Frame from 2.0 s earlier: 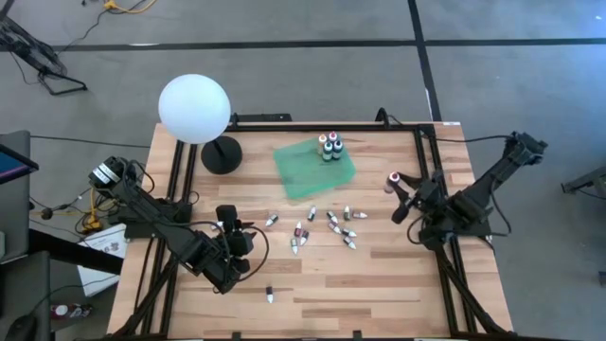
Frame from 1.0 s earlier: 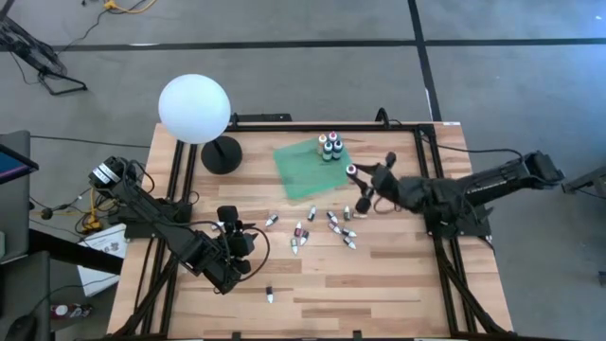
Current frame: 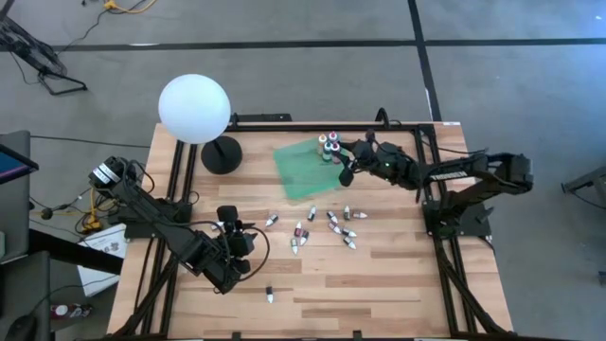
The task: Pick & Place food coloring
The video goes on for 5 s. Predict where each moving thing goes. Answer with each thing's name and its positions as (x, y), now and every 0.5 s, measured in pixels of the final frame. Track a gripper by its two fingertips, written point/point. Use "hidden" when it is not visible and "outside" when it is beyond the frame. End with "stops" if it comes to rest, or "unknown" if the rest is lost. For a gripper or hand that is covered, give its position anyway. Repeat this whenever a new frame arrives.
robot's left gripper: (254, 223)/(256, 232) (255, 222)/(257, 231) (256, 223)/(258, 231) (255, 222)/(258, 231) (255, 222)/(258, 231) (255, 222)/(258, 231) (255, 222)/(258, 231) (256, 219)/(258, 228) (239, 219)/(241, 227) (227, 219)/(228, 227) (213, 222)/(215, 230)
robot's right gripper: (332, 150)/(336, 144) (352, 148)/(356, 143) (341, 150)/(346, 146) (341, 151)/(345, 146) (339, 149)/(343, 145) (339, 150)/(345, 144) (337, 149)/(346, 141) (342, 153)/(351, 142) (349, 209)/(350, 195) (353, 244)/(351, 231) (349, 242)/(348, 229)

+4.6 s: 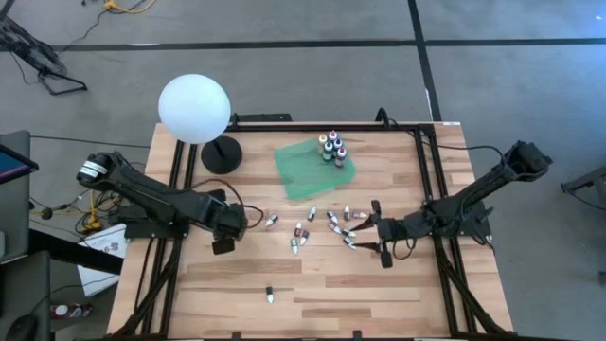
small green food coloring bottle: hidden hidden hidden hidden hidden hidden hidden (250, 221) (274, 200) (293, 183) (289, 178)
robot's left gripper: (225, 219)/(227, 228) (214, 224)/(216, 231) (214, 222)/(216, 229) (217, 222)/(219, 229) (217, 225)/(220, 231) (218, 226)/(219, 230) (223, 228)/(224, 232) (253, 219)/(254, 223) (280, 191)/(281, 196) (300, 178)/(302, 183) (294, 167)/(298, 172)

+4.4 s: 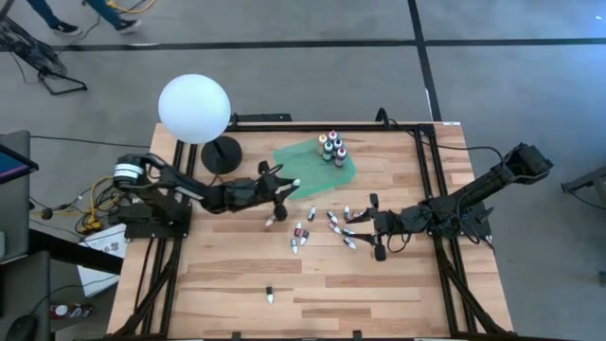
small green food coloring bottle: (294, 184) (290, 179) (287, 175) (283, 170) stops
small red food coloring bottle: (360, 215) (360, 215) (360, 215) (360, 215) hidden hidden hidden hidden (340, 194) hidden hidden
robot's left gripper: (297, 181)/(299, 185) (295, 168)/(298, 173) (300, 179)/(302, 185) (289, 218)/(289, 225) (287, 226)/(287, 233) (287, 226)/(286, 233) (287, 226)/(286, 233) (286, 226)/(286, 233) (284, 227)/(283, 234) (282, 224)/(281, 231) (276, 219)/(276, 226)
robot's right gripper: (347, 235)/(346, 224) (347, 235)/(346, 224) (348, 228)/(349, 218) (357, 218)/(359, 208) (360, 220)/(362, 211) (359, 220)/(361, 212) (358, 219)/(359, 215) (357, 219)/(358, 215) (350, 211)/(351, 207) (316, 186)/(317, 182) (299, 174)/(301, 168)

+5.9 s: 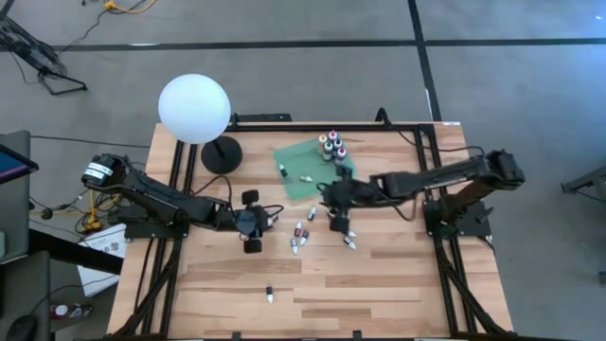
small green food coloring bottle: (272, 220) (272, 220) hidden hidden hidden hidden hidden hidden hidden (296, 177) (295, 183)
robot's left gripper: (272, 217)/(273, 226) (272, 213)/(274, 226) (274, 213)/(276, 225) (272, 215)/(273, 224) (272, 216)/(273, 224) (273, 217)/(273, 225) (273, 219)/(273, 224) (280, 220)/(280, 225) (300, 188)/(301, 193) (297, 170)/(298, 176) (300, 184)/(301, 193)
robot's right gripper: (319, 202)/(320, 195) (346, 219)/(347, 212) (351, 226)/(353, 219) (351, 225)/(353, 218) (351, 225)/(353, 218) (351, 225)/(353, 218) (350, 224)/(353, 217) (350, 223)/(352, 216) (350, 223)/(352, 216) (350, 224)/(352, 217) (350, 232)/(352, 224)

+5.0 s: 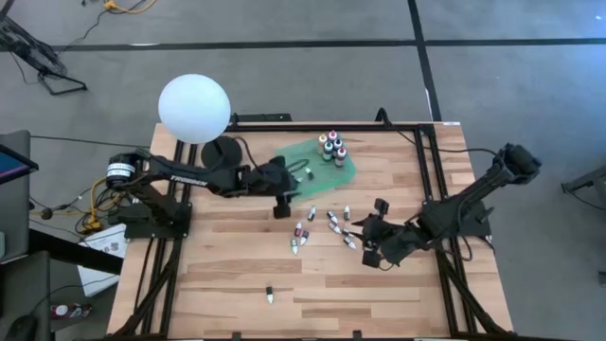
small purple food coloring bottle: (349, 242) hidden hidden hidden hidden hidden hidden hidden hidden (317, 163) (317, 163)
robot's left gripper: (300, 184)/(301, 193) (292, 233)/(290, 243) (291, 239)/(289, 249) (291, 240)/(289, 250) (289, 241)/(286, 251) (284, 239)/(281, 249) (277, 248)/(275, 258) (276, 251)/(274, 261) (274, 253)/(272, 263) (270, 280)/(265, 290) (271, 287)/(265, 297)
robot's right gripper: (350, 232)/(352, 224) (347, 240)/(348, 234) (348, 246)/(349, 239) (348, 247)/(349, 240) (347, 246)/(348, 241) (341, 241)/(341, 237) (318, 195)/(319, 190) (314, 175)/(316, 170) (313, 175)/(316, 166) (312, 194)/(313, 183) (320, 216)/(321, 205)

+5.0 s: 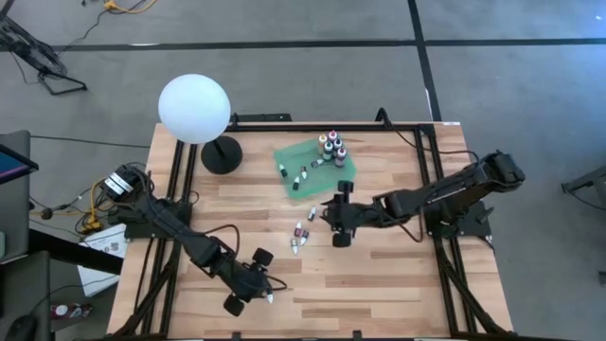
robot's left gripper: (271, 287)/(265, 297) (272, 289)/(266, 298) (273, 287)/(266, 296) (272, 280)/(266, 289) (274, 282)/(268, 290) (279, 281)/(276, 292) (277, 275)/(277, 286) (275, 284)/(275, 294) (270, 281)/(270, 292) stops
robot's right gripper: (320, 216)/(321, 205) (323, 225)/(324, 214) (323, 226)/(324, 215) (324, 231)/(325, 219) (325, 231)/(326, 220) (326, 232)/(327, 220) (329, 237)/(330, 226) stops

